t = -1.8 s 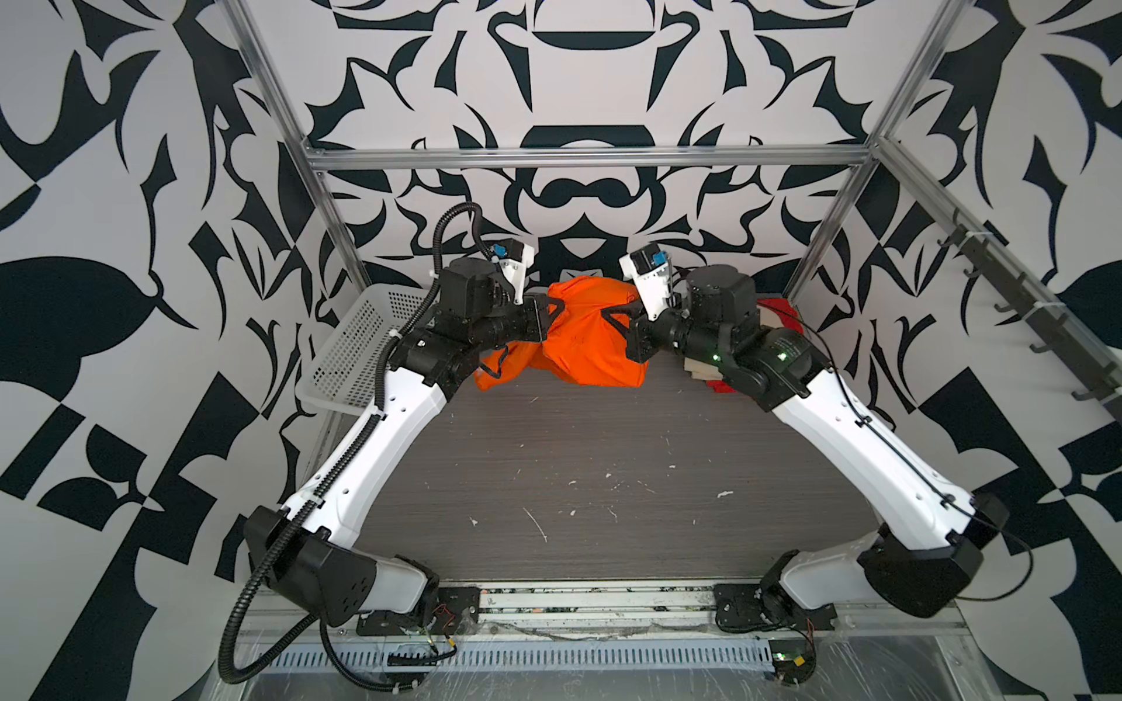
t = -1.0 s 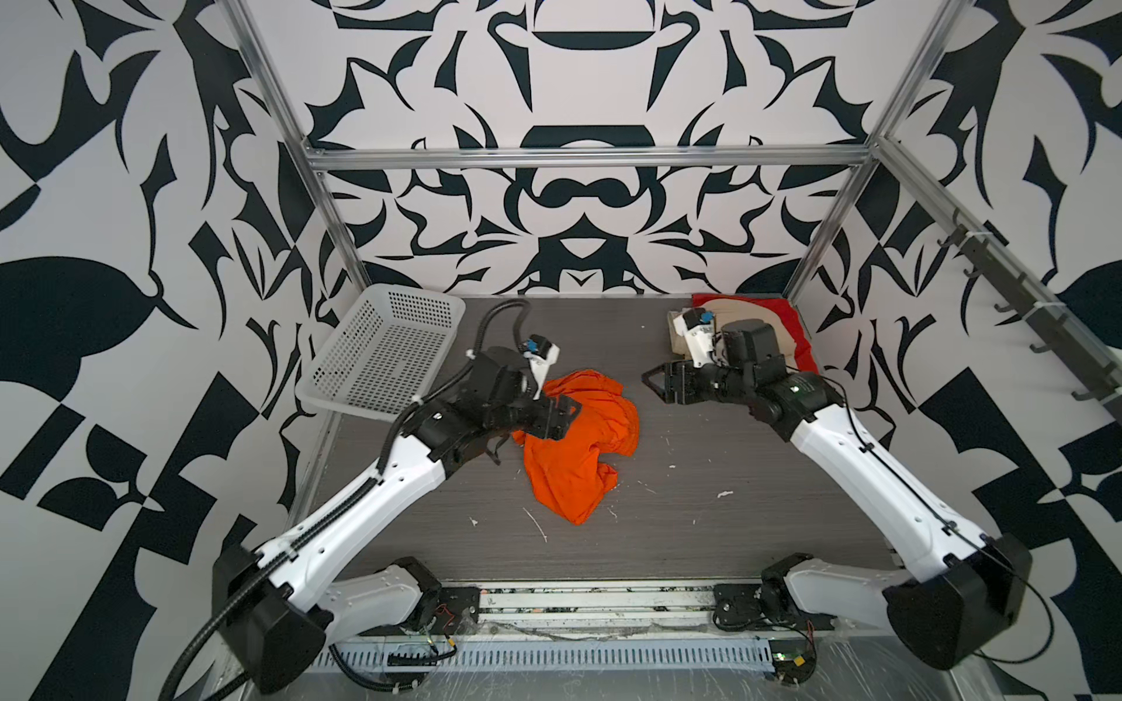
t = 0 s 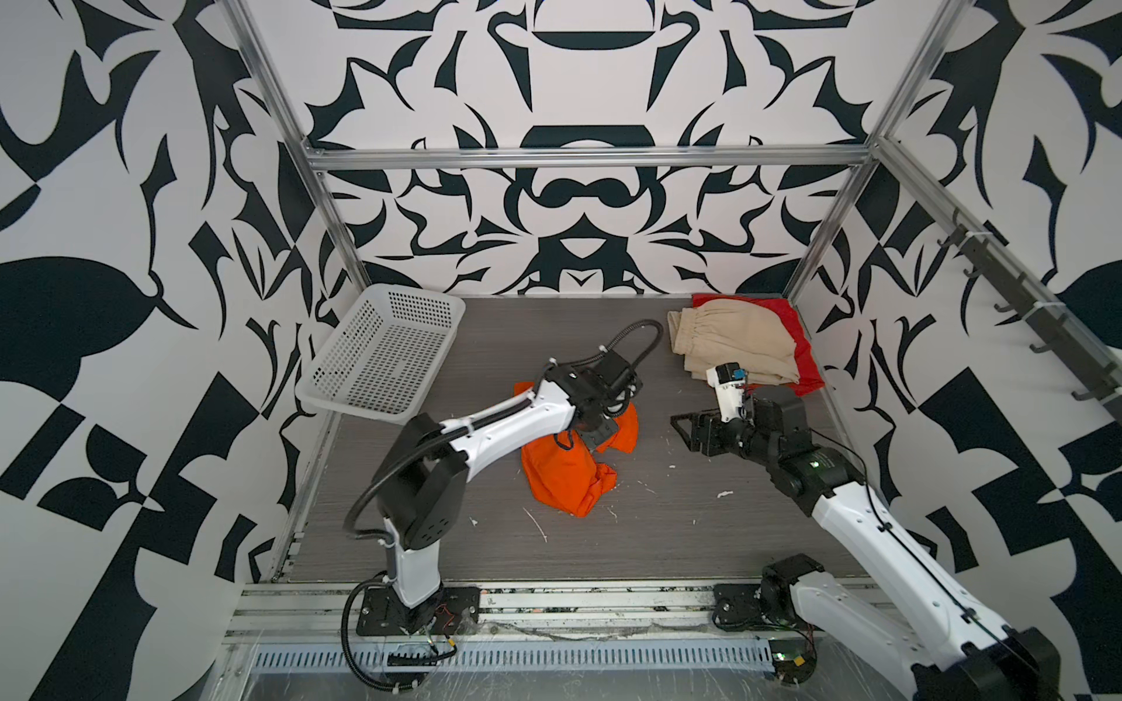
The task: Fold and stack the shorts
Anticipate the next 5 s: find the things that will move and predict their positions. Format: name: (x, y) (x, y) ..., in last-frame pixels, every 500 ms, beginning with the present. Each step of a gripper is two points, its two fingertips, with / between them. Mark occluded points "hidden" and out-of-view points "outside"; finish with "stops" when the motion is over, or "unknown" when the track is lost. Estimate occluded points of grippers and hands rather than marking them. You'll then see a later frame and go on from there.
orange shorts: (575, 449) (570, 441) (565, 451) (587, 435) (637, 389) (639, 383) (643, 379) (642, 377) (636, 376) (619, 381) (585, 399)
robot's left gripper: (592, 423)/(593, 424) (589, 381)/(590, 382) (599, 399)/(600, 400) (543, 358)/(576, 388) (563, 391)/(598, 418) (550, 398)/(594, 413) (580, 404)/(620, 419) (578, 411)/(616, 418) (564, 436)/(572, 437) (522, 384)/(523, 384) (432, 332)/(433, 333)
robot's right gripper: (669, 418)/(694, 413) (643, 424)/(658, 386) (608, 410)/(612, 375) (621, 324)/(621, 323) (642, 302)/(642, 302) (640, 295)/(641, 295) (637, 291)/(638, 290) (638, 291)/(639, 291) (645, 288)/(646, 287) (640, 288)/(641, 288) (646, 311)/(646, 310)

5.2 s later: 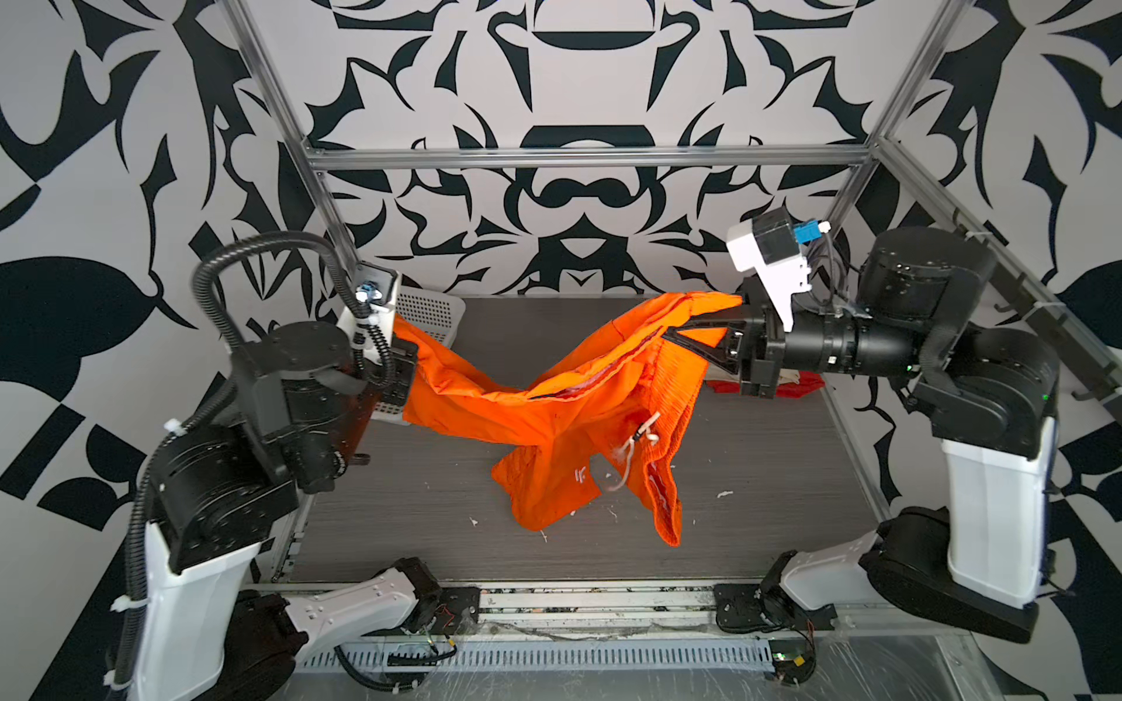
robot's left gripper: (395, 314)/(396, 315) (404, 263)/(406, 264) (491, 283)/(506, 291) (471, 322)/(508, 324) (476, 466)/(509, 447) (484, 512)/(514, 487) (502, 534)/(521, 512) (506, 519)/(515, 506) (498, 491)/(499, 491) (446, 456)/(446, 455) (432, 460)/(432, 459)
robot's right gripper: (655, 322)/(655, 321) (654, 294)/(654, 295) (653, 337)/(664, 344) (680, 357)/(704, 364) (683, 435)/(705, 449) (689, 440)/(690, 440) (683, 441)/(684, 441) (684, 442)/(684, 442) (687, 426)/(688, 427) (699, 388)/(700, 388) (703, 419)/(703, 419)

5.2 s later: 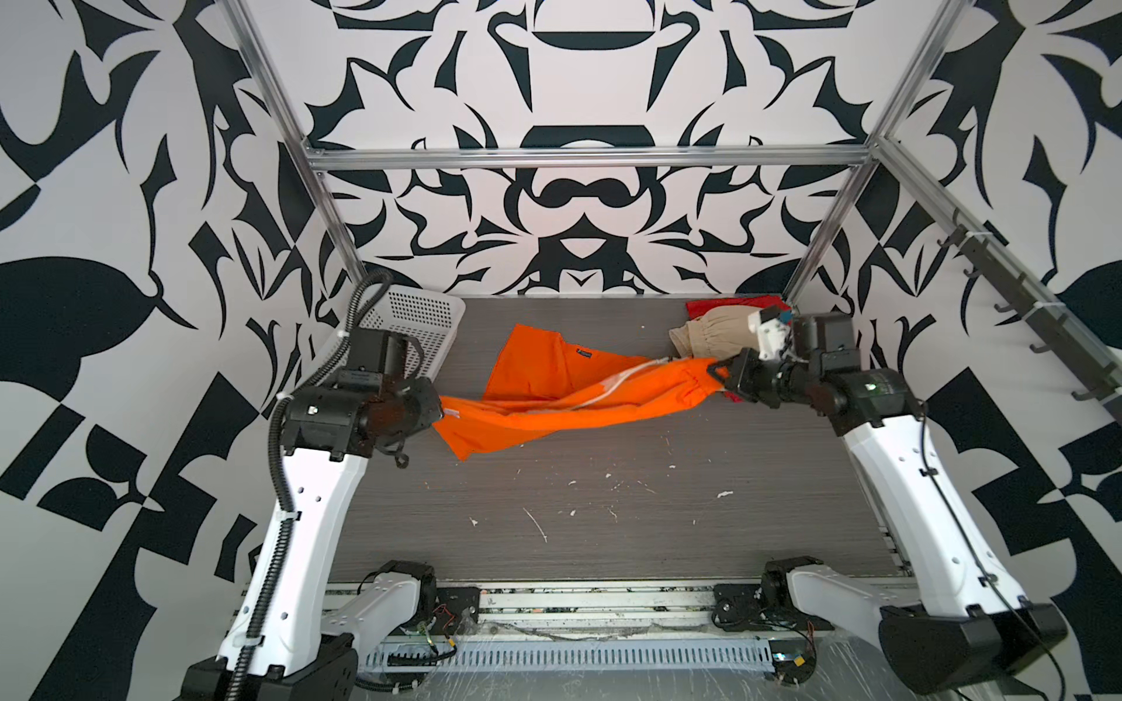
orange shorts: (568, 389) (606, 385) (619, 369) (560, 294) (570, 382) (573, 428) (573, 435) stops
robot's left gripper: (424, 410)/(425, 410) (350, 332)/(351, 332) (419, 277)/(420, 277) (395, 259)/(396, 259) (437, 455)/(438, 455) (424, 502)/(453, 476) (466, 484)/(488, 461) (461, 507)/(480, 479) (445, 521)/(467, 484) (441, 550)/(463, 509) (445, 552)/(461, 520)
robot's right gripper: (710, 369)/(710, 369) (763, 284)/(764, 284) (712, 245)/(712, 245) (689, 245)/(689, 245) (679, 432)/(680, 432) (696, 479)/(718, 491) (654, 459)/(671, 463) (662, 488)/(679, 493) (695, 470)/(721, 485) (687, 512)/(709, 525) (691, 514)/(692, 514)

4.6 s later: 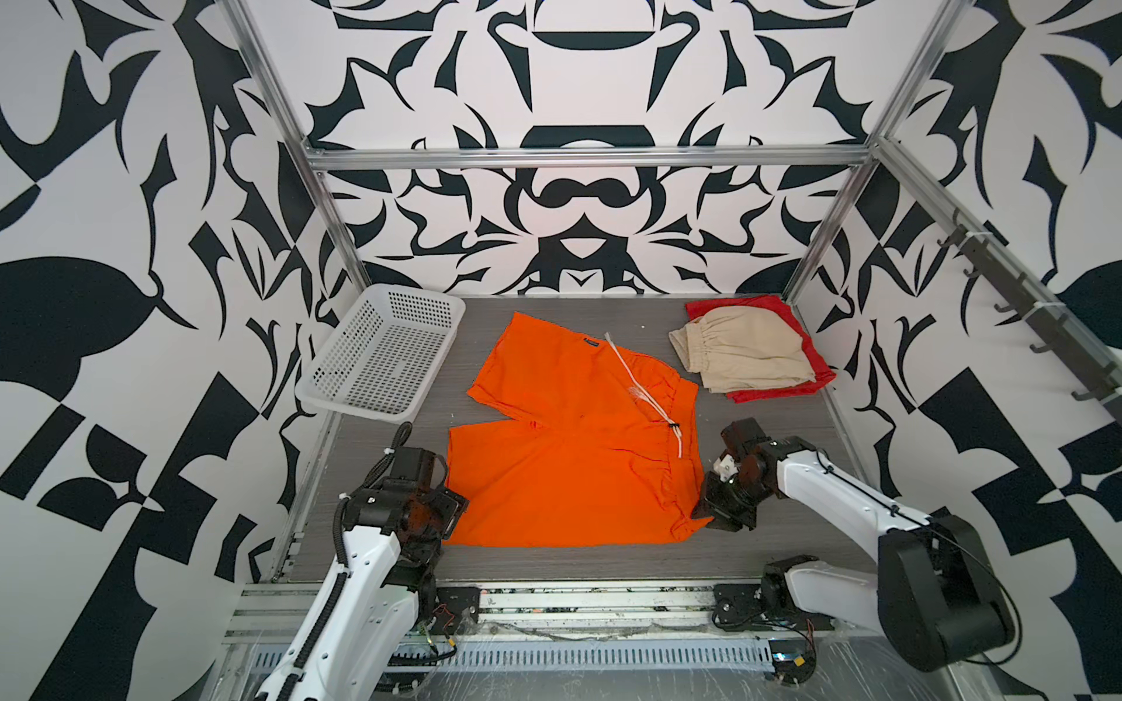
orange shorts: (573, 443) (572, 442) (572, 435) (570, 416) (577, 401) (582, 391) (582, 391) (579, 394) (570, 403) stops
robot's left gripper: (441, 551)/(462, 511) (447, 557)/(462, 527) (448, 511)/(449, 510) (427, 433)/(428, 432) (456, 343)/(457, 342) (472, 327)/(495, 315) (485, 371)/(506, 358) (491, 401)/(509, 387) (473, 437)/(493, 420) (460, 415)/(480, 399) (466, 411)/(484, 396)
robot's right gripper: (690, 516)/(702, 523) (691, 513)/(692, 514) (694, 498)/(695, 498) (697, 477)/(698, 477) (702, 442)/(703, 443) (705, 413)/(721, 428) (668, 393)/(688, 401) (633, 418)/(656, 420) (644, 428)/(669, 414) (649, 436)/(664, 404) (659, 458)/(666, 424)

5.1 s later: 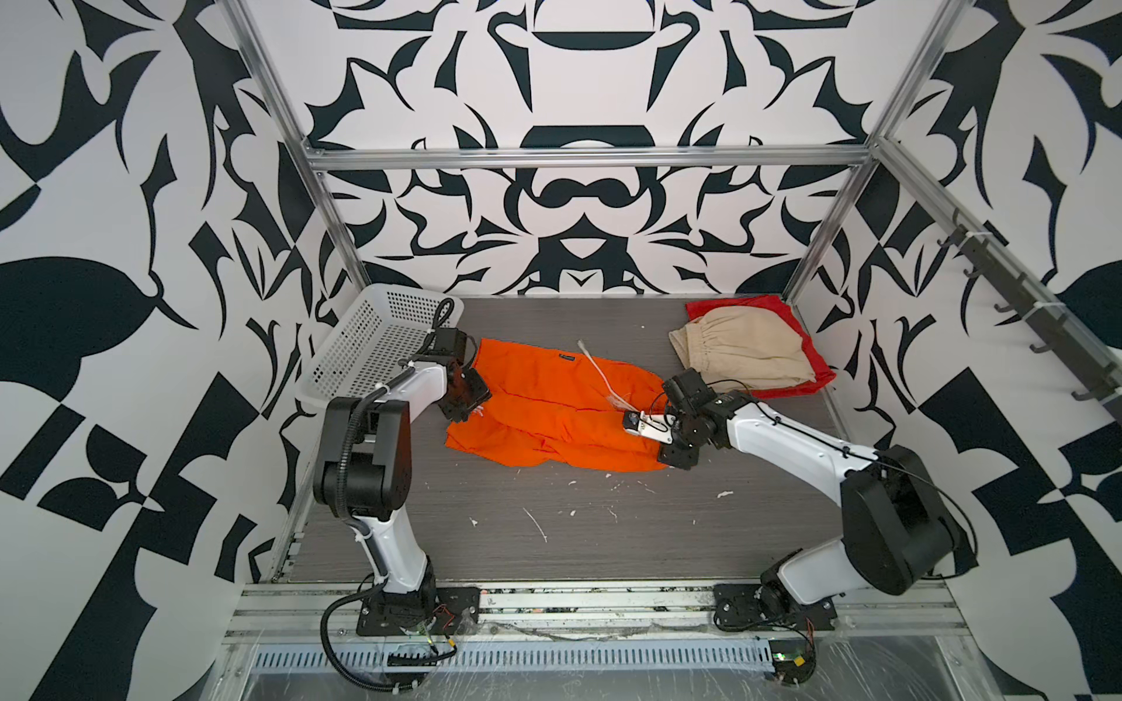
orange shorts: (564, 408) (564, 408) (569, 402) (570, 401) (569, 404) (573, 422) (582, 455) stops
robot's left gripper: (468, 410)/(485, 397) (477, 400)/(478, 399) (482, 343)/(490, 337) (484, 355)/(500, 343) (505, 413)/(515, 406) (501, 455)/(510, 449) (491, 465)/(498, 459) (487, 489)/(489, 487) stops
robot's right gripper: (659, 459)/(664, 429) (656, 430)/(657, 428) (668, 395)/(668, 394) (663, 365)/(684, 362) (614, 415)/(631, 411) (630, 461)/(647, 459) (609, 442)/(627, 437) (531, 458)/(546, 451) (520, 402)/(534, 398) (555, 373)/(568, 369) (543, 428)/(556, 423)

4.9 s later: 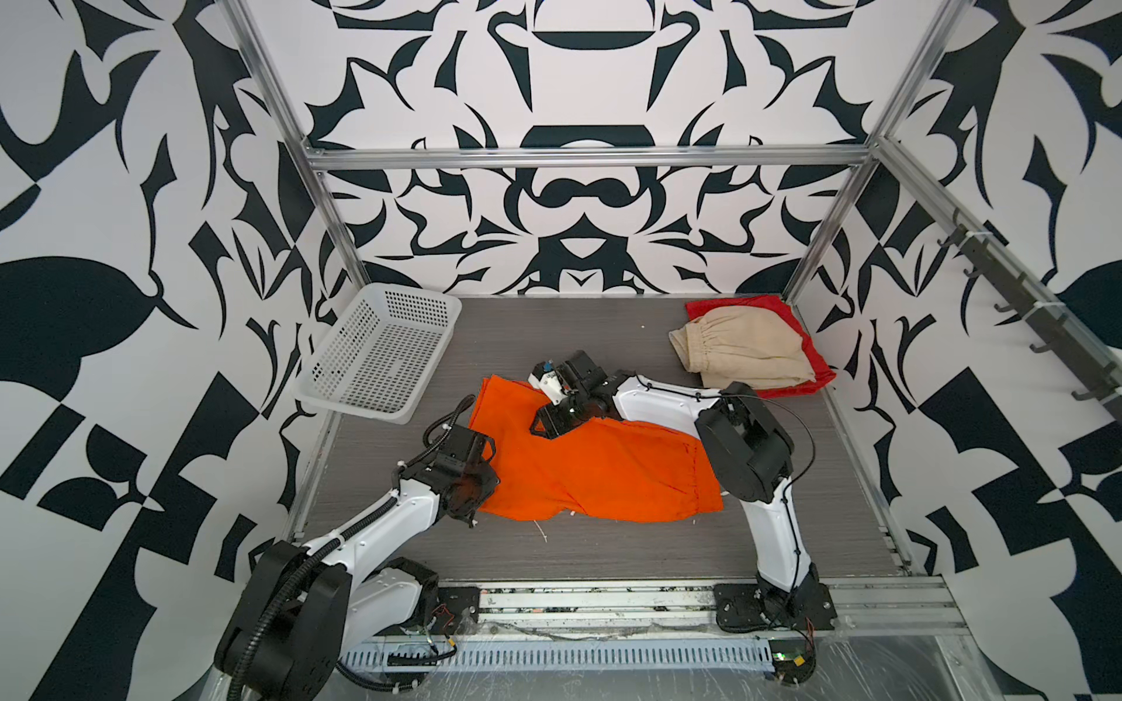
orange shorts: (587, 454) (587, 454) (587, 454) (587, 454) (585, 452) (577, 449) (585, 450) (608, 439) (605, 441) (593, 450) (593, 448)
robot's left gripper: (484, 490)/(487, 487) (478, 495)/(484, 489) (506, 441)/(537, 433) (671, 447)/(691, 481) (694, 482)/(700, 519) (688, 474)/(692, 483) (693, 462)/(705, 483) (615, 408)/(648, 423) (514, 427)/(550, 421) (498, 440)/(531, 431) (541, 452)/(557, 449)
robot's right gripper: (531, 429)/(544, 423) (591, 384)/(605, 383) (670, 374)/(686, 377) (749, 414)/(762, 431) (739, 429)/(750, 448) (706, 442)/(718, 468) (687, 452)/(692, 467) (711, 412)/(712, 413) (623, 382)/(624, 381) (562, 412)/(593, 407) (643, 417)/(664, 429)

